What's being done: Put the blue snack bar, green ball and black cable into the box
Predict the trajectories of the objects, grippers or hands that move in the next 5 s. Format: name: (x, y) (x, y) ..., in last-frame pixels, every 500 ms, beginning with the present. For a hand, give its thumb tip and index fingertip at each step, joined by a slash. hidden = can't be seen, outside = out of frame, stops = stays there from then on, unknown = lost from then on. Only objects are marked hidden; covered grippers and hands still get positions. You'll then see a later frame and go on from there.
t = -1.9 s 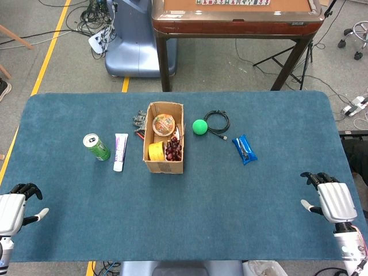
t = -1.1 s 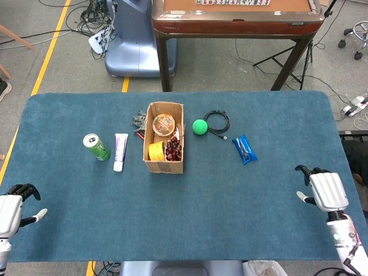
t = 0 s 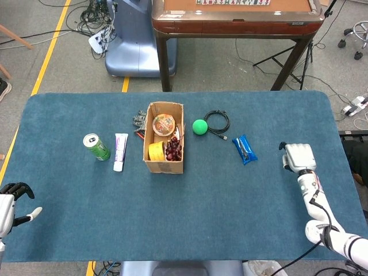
blue snack bar: (245, 150) (245, 150) (239, 150) (231, 151) (229, 151) (229, 151) (229, 151) (230, 152) (228, 147) (214, 136) (185, 133)
left robot hand: (41, 208)/(33, 198) (40, 208)/(32, 198) (39, 208)/(30, 198) (35, 206)/(25, 197) stops
right robot hand: (284, 156)/(280, 148) (270, 156)/(267, 150) (250, 160)/(245, 154) (236, 163)/(232, 155) (241, 159)/(236, 145) (241, 151)/(235, 135) (229, 152)/(224, 137) (228, 152)/(222, 138) (227, 148)/(222, 134) (212, 136)/(207, 122) (183, 134)/(177, 120)

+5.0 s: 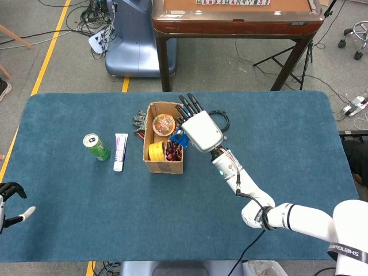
blue snack bar: (185, 133) (173, 139) stops
right robot hand: (183, 134)/(177, 120) (173, 143)/(157, 118) (197, 135)/(181, 105) (216, 129)/(206, 102) (220, 130)/(214, 111) (214, 132)/(207, 118) (204, 135)/(197, 118) (204, 136)/(196, 121) (207, 136)/(200, 123) (210, 129)/(205, 115) (210, 128)/(205, 114)

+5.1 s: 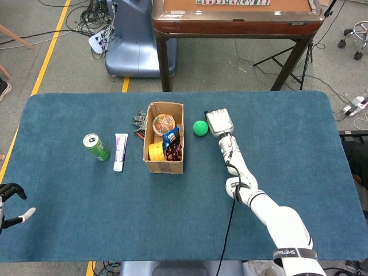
green ball: (200, 128) (200, 128) (201, 131) (202, 135) (202, 133) (202, 133) (202, 133) (202, 133) (203, 132) (203, 123) (196, 117)
left robot hand: (35, 208)/(26, 199) (35, 209)/(26, 199) (37, 209)/(28, 199) (41, 210)/(33, 200) stops
right robot hand: (209, 128)/(205, 114) (208, 130)/(203, 117) (211, 133)/(205, 120) (217, 139)/(210, 126) (220, 140)/(212, 122) (216, 139)/(205, 118) (208, 141)/(200, 120) (205, 142)/(197, 122) (206, 140)/(199, 120) (207, 132)/(200, 111) (200, 127)/(193, 105)

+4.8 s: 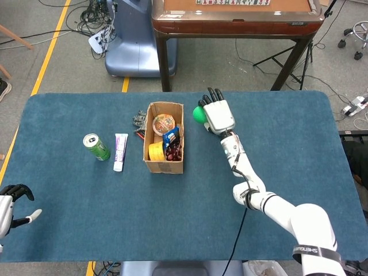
green ball: (201, 114) (187, 121) (176, 126) (172, 123) stops
right robot hand: (205, 124)/(200, 103) (193, 131)/(184, 108) (186, 134)/(174, 108) (200, 126)/(189, 96) (225, 126)/(219, 101) (226, 135)/(224, 117) (223, 141)/(222, 124) (222, 142)/(223, 126) (223, 142)/(225, 128) (223, 141)/(225, 130) (223, 139)/(224, 132)

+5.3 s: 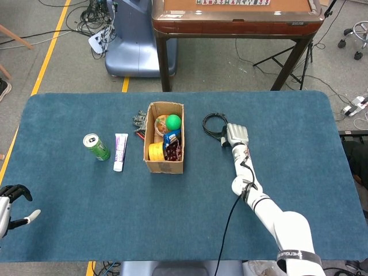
right robot hand: (223, 139)/(223, 132) (218, 144)/(219, 137) (219, 142)/(218, 135) (221, 137)/(220, 129) (221, 140)/(219, 130) (220, 141)/(217, 131) (220, 140)/(218, 132) (221, 140)/(219, 133) (222, 139)/(220, 134) (221, 137)/(220, 131) (220, 129)/(218, 123)

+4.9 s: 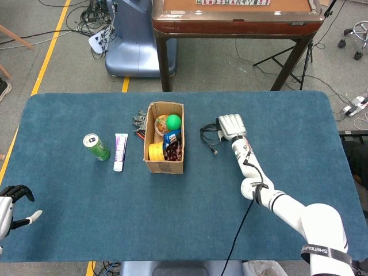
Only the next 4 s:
coiled black cable: (213, 135) (215, 125) (205, 114) (184, 121) (169, 134) (171, 138) stops
left robot hand: (42, 211)/(34, 201) (43, 211)/(36, 201) (43, 211)/(35, 201) (42, 211)/(33, 201) (40, 211)/(32, 201) (40, 211)/(32, 201) (41, 211)/(33, 200) (43, 210)/(36, 197) (44, 209)/(37, 190)
right robot hand: (220, 132)/(218, 126) (220, 120)/(219, 114) (211, 108)/(209, 102) (190, 113)/(188, 108) (173, 127)/(169, 117) (187, 134)/(180, 111) (236, 133)/(236, 119) (290, 161)/(293, 148) (313, 179)/(318, 165)

